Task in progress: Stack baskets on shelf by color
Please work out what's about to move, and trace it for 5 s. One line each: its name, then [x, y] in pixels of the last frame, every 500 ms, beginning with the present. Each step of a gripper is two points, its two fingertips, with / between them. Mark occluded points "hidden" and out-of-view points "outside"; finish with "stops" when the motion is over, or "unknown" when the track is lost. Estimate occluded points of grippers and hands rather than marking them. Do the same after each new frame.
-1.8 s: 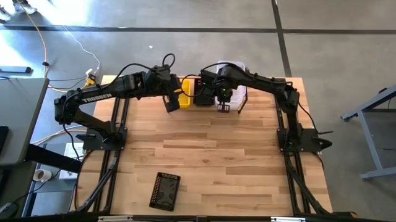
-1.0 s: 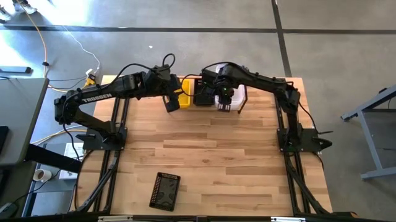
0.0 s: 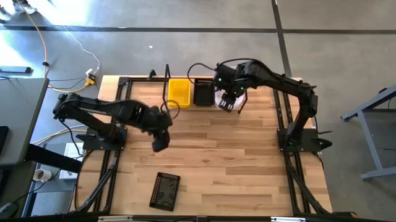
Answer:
black perforated basket: [165, 192] [165, 192] [165, 192] [165, 192] [165, 192] [168, 190] [177, 178] [192, 156] [203, 135] [208, 126] [209, 123]
robot's left gripper: [166, 129]/[168, 135] [152, 157]/[155, 163] [150, 169]/[154, 173] [151, 174]/[156, 177] [154, 179]/[159, 182] [160, 180]/[162, 180] [170, 170]/[170, 170] [184, 149]/[184, 149] [194, 128]/[194, 128] [198, 121]/[198, 121] [199, 119]/[199, 119]
robot's right gripper: [226, 99]/[228, 94] [220, 116]/[223, 112] [215, 132]/[218, 127] [212, 137]/[215, 132] [212, 137]/[214, 132] [211, 138]/[214, 133] [210, 150]/[210, 144] [205, 156]/[203, 149] [205, 154]/[202, 148] [209, 147]/[207, 141] [208, 141]/[208, 141]

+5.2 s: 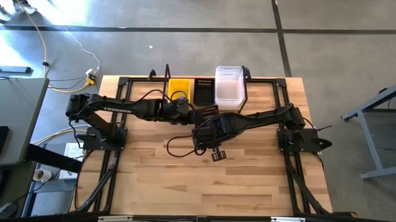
black perforated basket: [209, 122] [211, 126] [214, 134] [212, 112] [209, 90] [205, 84] [202, 87] [203, 88] stops
robot's left gripper: [198, 119]/[199, 119] [196, 118]/[201, 119] [194, 112]/[198, 114] [187, 94]/[189, 96] [178, 83]/[180, 86] stops
robot's right gripper: [208, 141]/[208, 141] [209, 142]/[209, 142] [210, 148]/[210, 148] [207, 136]/[207, 136] [208, 104]/[208, 104] [201, 95]/[201, 95] [198, 99]/[198, 99] [199, 100]/[199, 100] [201, 103]/[201, 103] stops

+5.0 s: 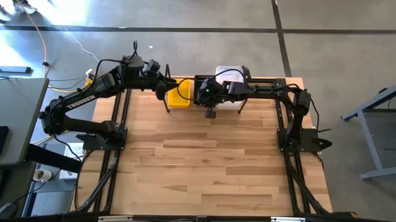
robot's left gripper: [176, 82]/[178, 85] [176, 81]/[178, 85] [176, 86]/[178, 90] [171, 112]/[172, 118] [162, 128]/[161, 134] stops
robot's right gripper: [202, 102]/[202, 102] [202, 103]/[202, 100] [201, 106]/[202, 102] [203, 109]/[204, 106] [209, 113]/[210, 109] [219, 105]/[221, 102] [253, 88]/[256, 85] [261, 98]/[263, 96] [257, 109]/[258, 106] [253, 118]/[254, 115] [250, 123]/[250, 120]

